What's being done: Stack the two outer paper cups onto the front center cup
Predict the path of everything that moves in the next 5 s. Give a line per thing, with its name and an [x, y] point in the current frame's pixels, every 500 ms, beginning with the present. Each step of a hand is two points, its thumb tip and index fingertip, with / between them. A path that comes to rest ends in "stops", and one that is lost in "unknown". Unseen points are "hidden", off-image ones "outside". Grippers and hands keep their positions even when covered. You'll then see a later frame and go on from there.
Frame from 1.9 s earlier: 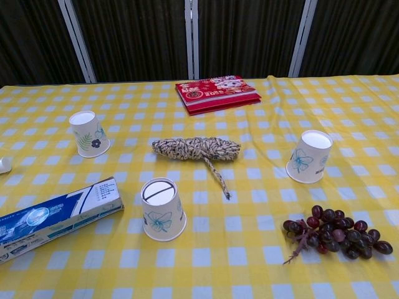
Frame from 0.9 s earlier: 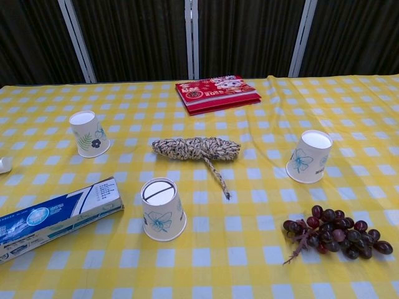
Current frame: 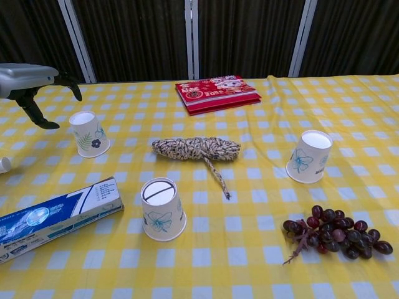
white paper cup with fern and flower print: [89, 135] [89, 135] [92, 125] [125, 107] [149, 145] [152, 162] [154, 176] [158, 194] [162, 207] stops
left robot hand: [59, 127]/[81, 100] [76, 134]/[93, 113] [79, 122]/[96, 103] [108, 104]/[132, 78] [126, 140]/[159, 117] [129, 156]/[164, 134] [126, 166]/[169, 134] [112, 169]/[161, 118] [96, 163]/[147, 93] outside outside

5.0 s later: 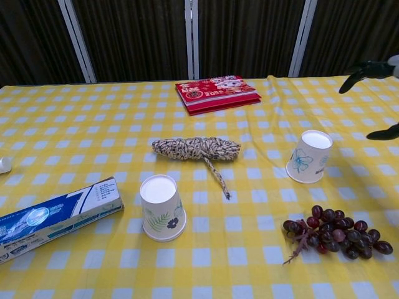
white paper cup with blue flower print: [309, 157] [309, 157] [309, 157] [305, 154] [284, 141] [230, 128] [188, 151] [166, 164] [161, 168] [160, 193] [161, 199]
right robot hand: [367, 137]/[340, 92] [325, 147]/[303, 116] [318, 153]/[298, 125] [314, 151]/[297, 127] [294, 140]/[280, 115] [243, 127]/[225, 97] [201, 151]/[181, 118] [178, 166]/[158, 131] [173, 171]/[153, 135] [172, 179]/[145, 126] [220, 147]/[191, 92]

